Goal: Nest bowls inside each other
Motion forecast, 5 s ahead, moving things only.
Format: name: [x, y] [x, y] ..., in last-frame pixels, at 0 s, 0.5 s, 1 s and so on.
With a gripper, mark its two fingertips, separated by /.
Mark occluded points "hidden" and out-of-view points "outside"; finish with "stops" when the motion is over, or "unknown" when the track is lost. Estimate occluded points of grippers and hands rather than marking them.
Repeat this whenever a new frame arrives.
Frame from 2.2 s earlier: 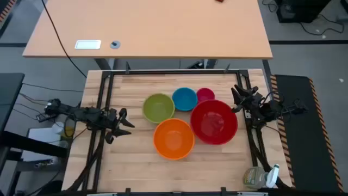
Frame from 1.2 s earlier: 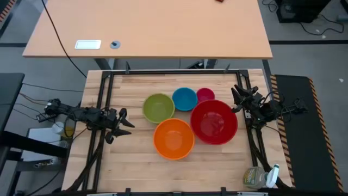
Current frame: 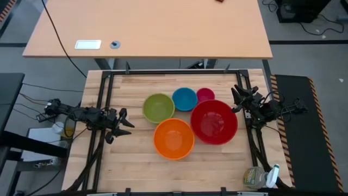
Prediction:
orange bowl: [173, 139] [173, 139] [173, 139] [173, 139] [173, 139] [173, 139] [173, 139] [174, 138] [174, 136] [175, 128] [193, 116]
robot's left gripper: [134, 128]/[131, 133] [134, 127]/[131, 133] [129, 116]/[126, 121] [131, 99]/[131, 104] [143, 109]/[143, 115] [145, 112]/[144, 119] [143, 113]/[144, 119] [145, 118]/[145, 125] [144, 119]/[145, 125] [142, 119]/[143, 125] [147, 115]/[148, 121]
robot's right gripper: [232, 88]/[235, 85] [232, 87]/[235, 85] [238, 89]/[239, 85] [209, 92]/[211, 88] [182, 120]/[181, 116] [183, 148]/[180, 141] [186, 158]/[183, 152] [186, 156]/[184, 152] [186, 154]/[186, 153] [186, 140]/[186, 140] [196, 136]/[196, 136]

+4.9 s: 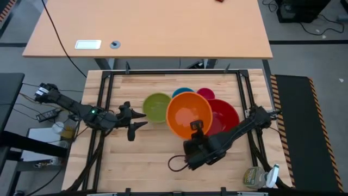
orange bowl: [189, 116] [208, 116] [219, 117] [218, 117] [216, 117] stops
green bowl: [158, 108] [158, 108] [158, 108] [157, 108] [157, 109] [188, 103] [212, 106] [213, 113] [214, 120] stops
robot's left gripper: [146, 116]/[148, 122] [153, 118]/[154, 124] [158, 119]/[158, 125] [158, 117]/[158, 123] [159, 123]/[159, 124] [187, 121]/[187, 121] [209, 123]/[209, 123] [209, 129]/[208, 132] [201, 123]/[199, 131] [184, 111]/[183, 118] [182, 105]/[181, 111]
robot's right gripper: [193, 136]/[193, 135] [219, 131]/[219, 131] [219, 135]/[219, 132] [214, 141]/[214, 134] [212, 140]/[212, 133] [215, 142]/[217, 135] [219, 140]/[221, 133] [220, 141]/[221, 135] [220, 142]/[221, 135] [219, 141]/[220, 134] [217, 139]/[219, 133]

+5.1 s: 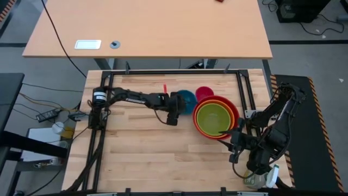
blue bowl: [184, 102] [183, 102] [184, 101] [184, 101] [185, 99] [189, 86] [204, 102] [213, 115] [213, 123] stops
robot's left gripper: [181, 107]/[180, 113] [181, 105]/[181, 110] [179, 103]/[178, 108] [177, 106]/[176, 110] [178, 108]/[178, 109] [184, 98]/[184, 98] [202, 123]/[202, 123] [206, 123]/[205, 123] [203, 119]/[201, 125] [183, 120]/[181, 125] [167, 122]/[167, 128]
robot's right gripper: [217, 139]/[219, 133] [217, 139]/[219, 133] [217, 139]/[219, 133] [215, 137]/[217, 131] [214, 139]/[216, 132] [214, 141]/[215, 134] [216, 142]/[217, 135] [215, 143]/[216, 136] [213, 142]/[215, 135] [209, 134]/[211, 128] [204, 128]/[206, 123]

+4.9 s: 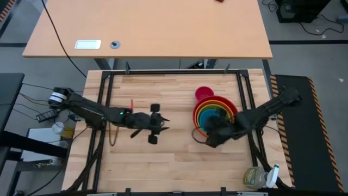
small pink bowl: [204, 95] [204, 95] hidden [204, 95] [203, 95] [198, 94] [202, 107] [212, 123] stops
robot's left gripper: [170, 121]/[170, 126] [164, 126]/[164, 132] [161, 128]/[160, 134] [158, 123]/[157, 128] [157, 121]/[157, 127] [155, 120]/[154, 126] [154, 120]/[154, 125] [150, 109]/[151, 114] [131, 102]/[132, 107] [132, 108]/[132, 113] [135, 112]/[135, 117]
robot's right gripper: [204, 128]/[206, 123] [203, 114]/[206, 109] [198, 90]/[200, 86] [201, 89]/[203, 82] [203, 93]/[203, 89] [201, 83]/[201, 83] [199, 98]/[199, 98] [211, 118]/[211, 116] [206, 111]/[207, 106] [213, 105]/[213, 100] [225, 93]/[225, 88]

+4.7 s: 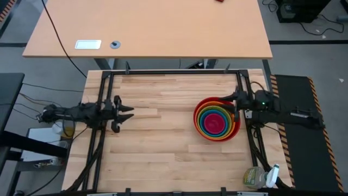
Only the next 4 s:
robot's right gripper: [218, 104]/[219, 99] [223, 95]/[223, 90] stops

